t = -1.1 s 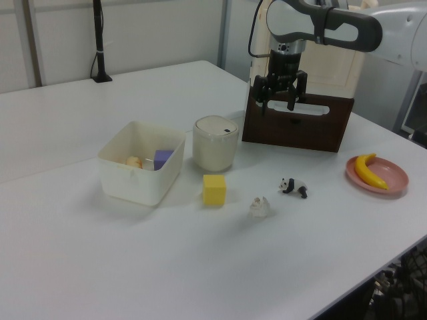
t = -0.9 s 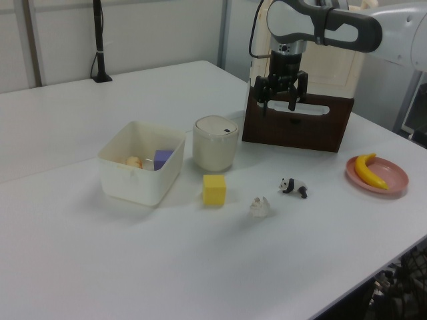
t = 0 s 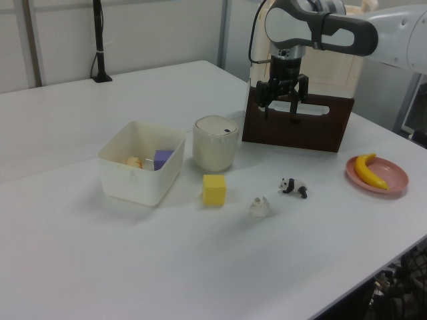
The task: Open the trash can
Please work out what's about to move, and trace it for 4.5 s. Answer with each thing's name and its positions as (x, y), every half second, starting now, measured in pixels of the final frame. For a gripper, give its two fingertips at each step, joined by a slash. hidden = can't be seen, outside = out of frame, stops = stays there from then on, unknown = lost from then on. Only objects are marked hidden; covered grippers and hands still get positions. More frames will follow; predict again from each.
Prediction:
gripper: (292, 113)/(265, 119) (288, 115)/(262, 121) (282, 119)/(262, 125) (284, 120)/(261, 128) (276, 117)/(256, 125) (248, 122)/(243, 124) (232, 125)/(232, 125) (224, 131)/(224, 131) (224, 128)/(224, 128) (260, 124)/(244, 130)

